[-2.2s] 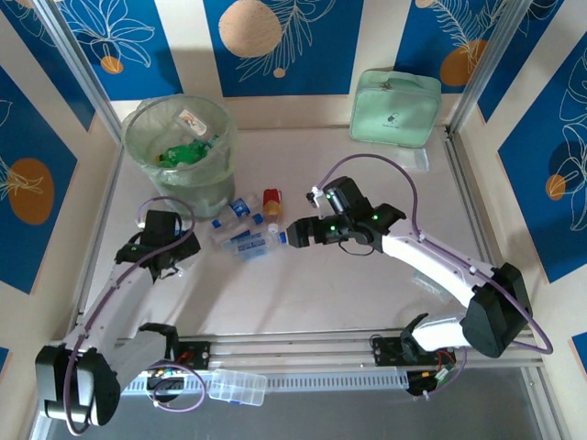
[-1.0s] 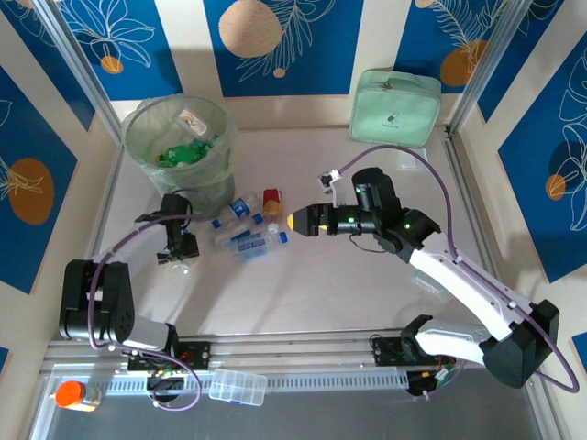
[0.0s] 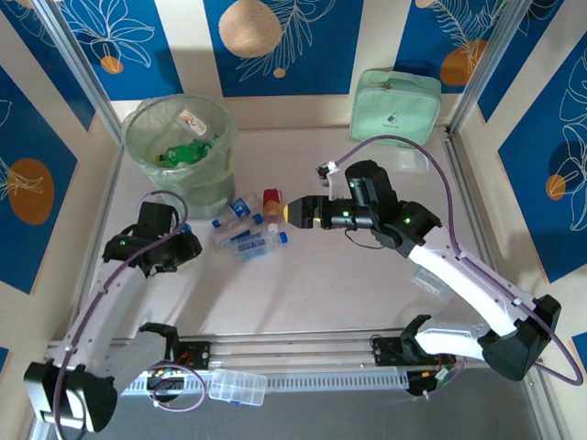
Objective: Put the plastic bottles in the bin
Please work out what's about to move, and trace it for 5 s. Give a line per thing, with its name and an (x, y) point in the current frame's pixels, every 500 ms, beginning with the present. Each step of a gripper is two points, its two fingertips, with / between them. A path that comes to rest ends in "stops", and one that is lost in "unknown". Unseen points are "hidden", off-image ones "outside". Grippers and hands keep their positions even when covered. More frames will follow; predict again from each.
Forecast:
clear bottle with white cap and blue label: (186, 245) (193, 223) (200, 197) (199, 153) (178, 125) (161, 138) (159, 140) stops
robot's left gripper: (178, 257)/(194, 249) (196, 255)/(211, 248) (197, 224)/(215, 220) (192, 147)/(212, 143) (163, 137)/(180, 130) (168, 158)/(183, 149) (168, 159)/(190, 144) (147, 138)/(172, 123) (113, 212)/(127, 188) (149, 256)/(149, 223) (154, 251)/(147, 220)
robot's right gripper: (286, 212)/(306, 210) (286, 224)/(309, 225) (289, 200)/(313, 201) (296, 209)/(319, 206) (300, 221)/(323, 218) (302, 219)/(324, 216) (302, 219)/(324, 217) (300, 221)/(322, 218) (296, 225)/(318, 221) (294, 227)/(316, 222) (292, 230)/(314, 225)

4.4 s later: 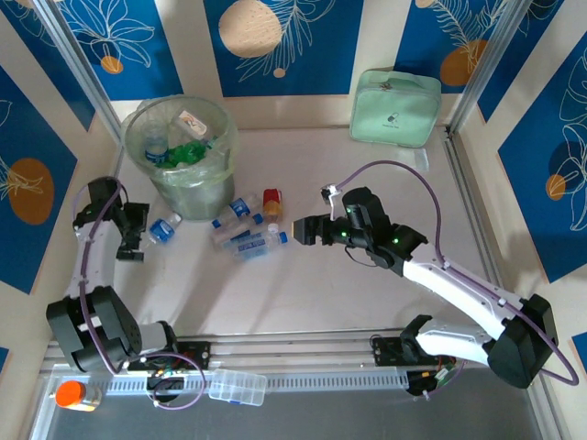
clear bottle with white cap and blue label: (157, 236) (160, 237) (162, 238) (156, 239) (152, 233) (147, 185) (142, 137) (158, 126) (188, 139) (192, 146) (193, 148)
robot's left gripper: (140, 251)/(144, 218) (152, 250)/(145, 219) (162, 255)/(156, 227) (157, 252)/(156, 235) (147, 252)/(148, 233) (130, 223)/(138, 204) (114, 142)/(130, 128) (149, 112)/(168, 108) (179, 121)/(199, 127) (173, 127)/(205, 140) (178, 124)/(190, 124)

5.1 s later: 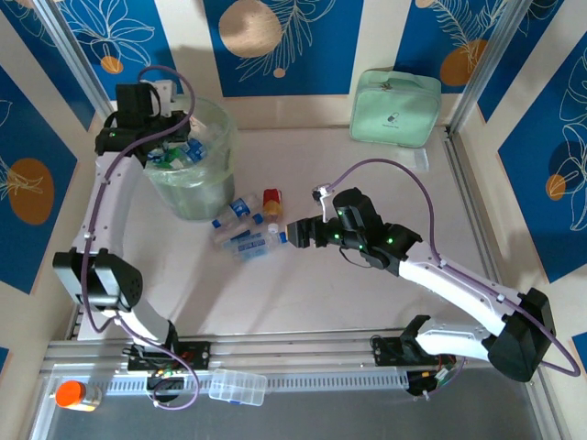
small amber bottle with red label: (272, 209) (272, 209) (272, 209) (272, 209) (274, 210) (279, 210) (287, 209) (290, 208) (289, 206) (287, 195) (291, 190)
robot's left gripper: (183, 123)/(187, 123) (193, 138)/(198, 138) (200, 226)/(215, 223) (206, 241)/(221, 239) (205, 243)/(222, 240) (207, 243)/(223, 240) (210, 243)/(227, 239) (212, 244)/(228, 239) (213, 244)/(228, 239) (218, 237)/(238, 233) (264, 204)/(276, 206)
robot's right gripper: (290, 227)/(313, 220) (285, 221)/(308, 217) (273, 208)/(299, 207) (269, 200)/(295, 201) (267, 204)/(291, 202) (271, 207)/(289, 205) (277, 207)/(300, 204) (278, 204)/(303, 199) (282, 202)/(298, 199) (282, 182)/(299, 181) (286, 179)/(296, 184)

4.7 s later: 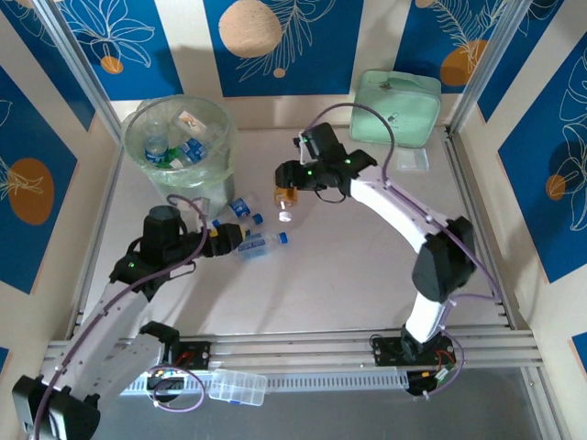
small amber bottle with red label: (286, 192) (293, 189) (300, 185) (298, 189) (290, 192) (243, 152) (193, 114) (171, 124) (155, 144) (161, 156) (161, 156)
robot's left gripper: (223, 234)/(243, 231) (271, 198)/(280, 199) (285, 183)/(287, 185) (294, 194)/(297, 194) (293, 195)/(296, 195) (257, 162)/(268, 162) (181, 117)/(198, 108) (157, 116)/(176, 106) (133, 144)/(152, 135) (145, 158)/(166, 149) (129, 151)/(150, 139)
robot's right gripper: (281, 180)/(297, 180) (289, 179)/(298, 185) (297, 174)/(300, 177) (294, 174)/(296, 177) (287, 180)/(293, 181) (303, 175)/(316, 177) (301, 194)/(318, 196) (294, 205)/(312, 204) (290, 208)/(308, 207) stops

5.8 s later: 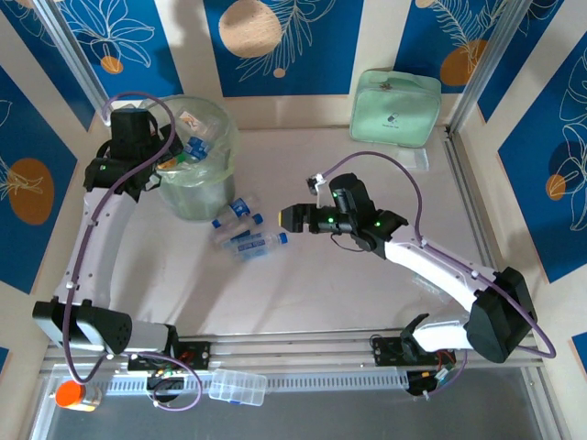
clear bottle with blue cap: (257, 245) (257, 245) (257, 245) (257, 245) (257, 245) (257, 245) (257, 247) (261, 248) (273, 243) (274, 240) (271, 238)
robot's left gripper: (130, 155)/(166, 138) (127, 131)/(150, 120) (142, 148)/(168, 136) (164, 176)/(190, 160) (195, 226)/(223, 218) (190, 236)/(218, 230) (200, 244)/(227, 237) (209, 251)/(237, 243) (236, 236)/(265, 237) (251, 236)/(277, 244) (263, 238)/(283, 245)
robot's right gripper: (281, 218)/(299, 216) (279, 219)/(298, 217) (278, 221)/(297, 221) (282, 223)/(296, 239) (280, 234)/(291, 253) (275, 229)/(283, 245) (277, 232)/(281, 240) (285, 233)/(289, 240) (295, 222)/(299, 228) (289, 215)/(292, 220) (286, 207)/(289, 210)

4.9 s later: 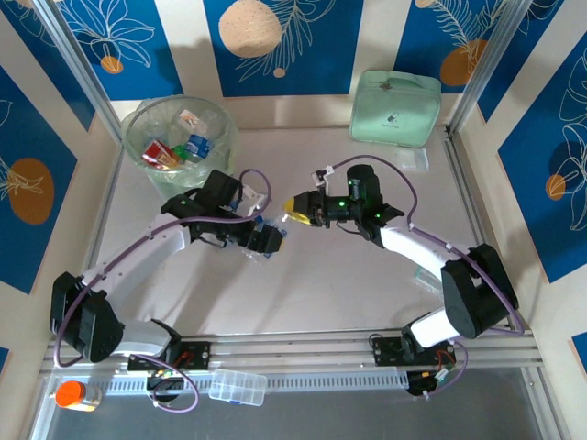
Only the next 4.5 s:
clear bottle with blue cap: (271, 237) (273, 238) (272, 237) (271, 236) (218, 167) (173, 114) (175, 125) (180, 137) stops
robot's left gripper: (260, 238)/(282, 246) (268, 237)/(281, 242) (269, 236)/(281, 241) (268, 232)/(278, 236) (219, 167)/(233, 166) (165, 115)/(178, 106) (165, 119)/(179, 113) (171, 132)/(185, 126) (165, 138)/(188, 125) (152, 131)/(171, 122)
robot's right gripper: (286, 208)/(289, 211) (287, 209)/(290, 211) (285, 211)/(288, 212) (283, 207)/(293, 212) (301, 197)/(318, 201) (297, 208)/(317, 211) (298, 216)/(318, 219) (297, 217)/(317, 220) stops

